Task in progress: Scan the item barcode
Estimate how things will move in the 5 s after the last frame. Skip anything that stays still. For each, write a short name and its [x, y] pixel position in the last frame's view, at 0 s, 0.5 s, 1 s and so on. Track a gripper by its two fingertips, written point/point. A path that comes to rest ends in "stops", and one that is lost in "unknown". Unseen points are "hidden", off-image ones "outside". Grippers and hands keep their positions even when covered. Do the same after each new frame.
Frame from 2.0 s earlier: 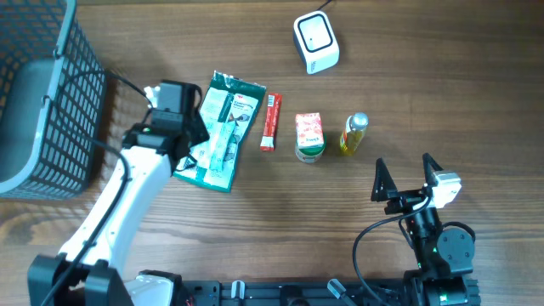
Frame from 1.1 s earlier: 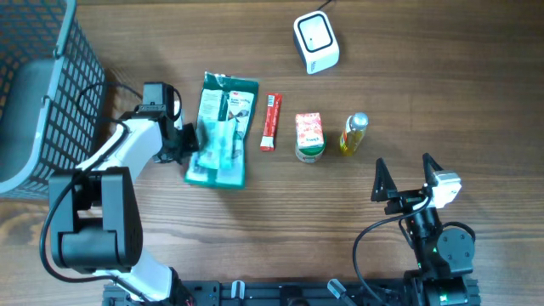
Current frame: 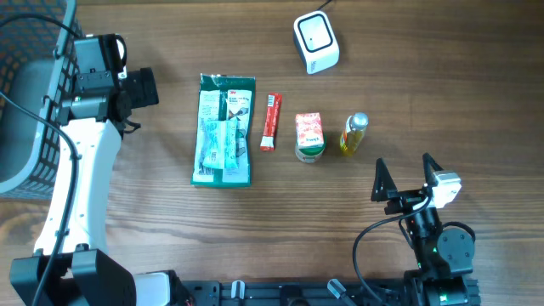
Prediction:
robot's right gripper: [379, 160]/[422, 154] [379, 160]/[422, 154] [379, 160]/[422, 154] [379, 160]/[422, 154] [379, 160]/[422, 154] [381, 158]/[417, 156] [382, 157]/[421, 149] [376, 108]/[422, 113] [358, 123]/[394, 128] [341, 125]/[378, 125] [344, 126]/[375, 128]

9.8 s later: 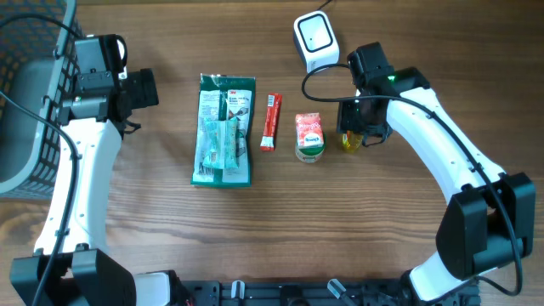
yellow bottle with silver cap: [354, 132] [354, 132] [345, 115] [330, 114] [312, 121] [324, 123] [346, 102] [359, 60] [342, 23] [325, 11] [326, 25]
robot's right gripper: [343, 125]/[367, 128] [349, 126]/[365, 127] [357, 105]/[368, 106] [330, 109]/[335, 109] [328, 114]/[331, 114] [329, 117]/[333, 118] [355, 109]/[365, 110] [354, 45]/[368, 42] [325, 23]/[337, 15] [314, 18]/[325, 11] [316, 27]/[326, 21]

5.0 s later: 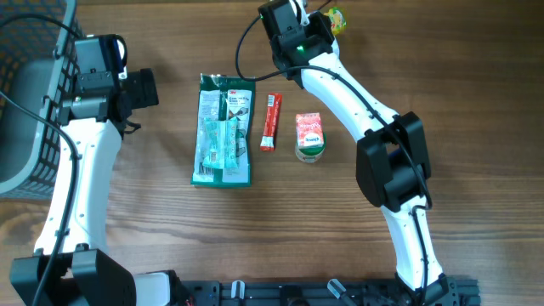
yellow bottle with silver cap: [326, 25] [395, 66] [421, 92] [435, 90] [430, 136] [428, 147] stops
small red tissue pack: [309, 130] [309, 130] [309, 130] [309, 130] [309, 130] [309, 130] [309, 130] [309, 130] [307, 130] [271, 133] [275, 135]
robot's right gripper: [316, 27]/[326, 21] [391, 58]/[406, 55] [426, 88]/[438, 91] [444, 76]/[459, 79] [423, 137]/[436, 141] [416, 138]/[447, 148] [406, 86]/[449, 96] [297, 130]/[330, 124] [289, 140]/[318, 133] [266, 150]/[293, 140] [291, 126]/[328, 135]

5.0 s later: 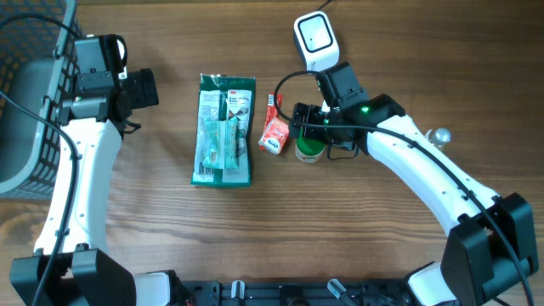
jar with green lid: [310, 147] [311, 148] [312, 149] [317, 153] [319, 156] [317, 154] [319, 151] [321, 151] stops
robot's right gripper: [291, 126]/[328, 135] [292, 133]/[326, 155] [301, 133]/[328, 150] [305, 141]/[333, 152] [305, 146]/[335, 150] [306, 148]/[331, 144] [307, 149]/[346, 157] [302, 146]/[332, 158] [312, 149]/[338, 153] [305, 152]/[343, 142] [304, 138]/[343, 134]

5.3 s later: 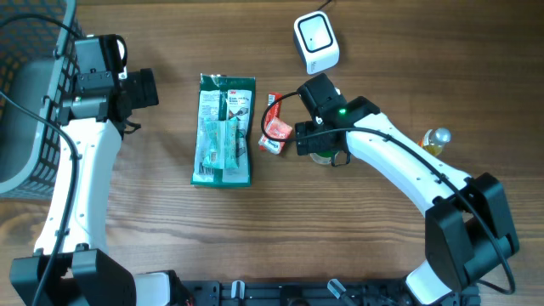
jar with green lid: [323, 150] [323, 150] [323, 150] [323, 150] [323, 150] [323, 150] [323, 150] [323, 150] [323, 150] [322, 146] [311, 150]
robot's right gripper: [305, 142]/[344, 136] [303, 142]/[342, 135] [305, 148]/[340, 142] [307, 147]/[345, 140] [308, 145]/[339, 140] [308, 145]/[338, 139] [310, 147]/[338, 142] [310, 149]/[339, 144] [310, 150]/[341, 145] [313, 153]/[337, 150] [299, 154]/[323, 158]

